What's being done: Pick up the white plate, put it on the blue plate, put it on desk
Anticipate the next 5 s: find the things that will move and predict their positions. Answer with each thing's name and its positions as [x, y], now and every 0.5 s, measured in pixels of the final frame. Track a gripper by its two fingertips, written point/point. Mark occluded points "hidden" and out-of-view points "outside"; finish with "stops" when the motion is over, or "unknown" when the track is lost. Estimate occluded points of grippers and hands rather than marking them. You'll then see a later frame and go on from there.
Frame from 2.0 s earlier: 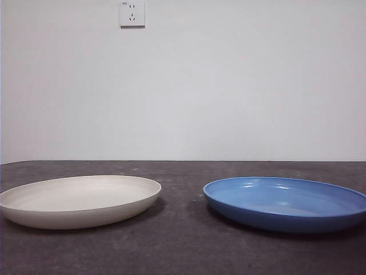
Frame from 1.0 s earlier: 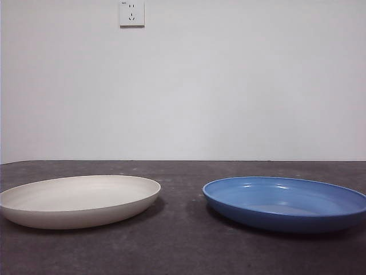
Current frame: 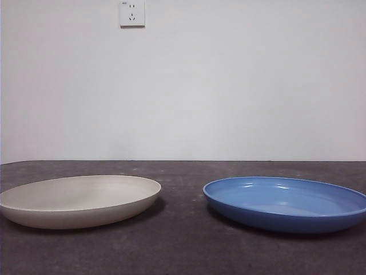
white plate: [80, 202] [80, 202] [80, 202] [80, 202] [80, 202] [80, 202] [80, 202] [80, 202] [83, 197] [102, 164] [169, 119]
left gripper: outside outside outside [2, 33]/[0, 64] [45, 72]/[0, 104] [52, 130]/[0, 161] [60, 158]/[0, 188] [52, 176]/[4, 192] [29, 194]/[6, 194] [43, 158]/[28, 160] [108, 111]/[97, 115]

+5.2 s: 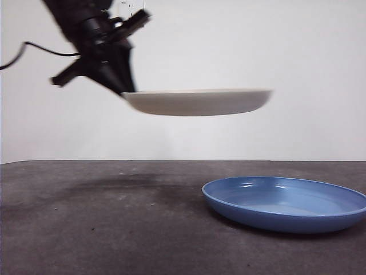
white plate: [197, 101] [273, 144] [288, 180] [288, 187] [283, 194] stops
left gripper: [135, 93]/[125, 98] [200, 132]/[191, 139] [216, 164]/[208, 168] [218, 170]/[208, 171] [244, 160]/[198, 182] [245, 124]/[191, 152] [225, 80]/[174, 112] outside outside outside outside

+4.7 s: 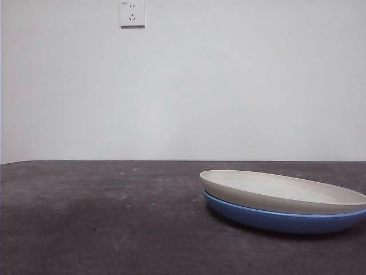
white plate: [283, 194] [283, 194] [283, 194] [283, 194] [283, 194] [283, 194] [271, 180] [214, 164] [188, 185] [184, 190] [184, 190]
blue plate: [285, 205] [285, 205] [285, 205] [285, 205] [285, 205] [285, 205] [274, 190] [217, 175] [191, 198] [188, 202] [188, 202]
right gripper: outside outside [316, 102]/[365, 131] [305, 148]/[356, 178] [306, 173]/[351, 196] [331, 194]/[350, 200] [329, 182]/[339, 182] [274, 167]/[284, 166] [250, 194]/[261, 193] [241, 189]/[265, 200] [251, 131]/[308, 154]

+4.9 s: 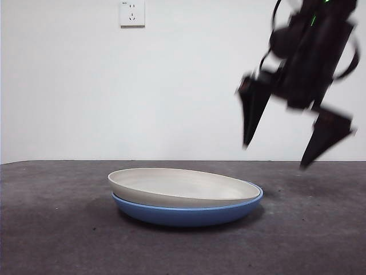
right gripper: [245, 147]/[302, 168] [288, 16]/[350, 48] outside outside outside outside outside outside outside outside outside

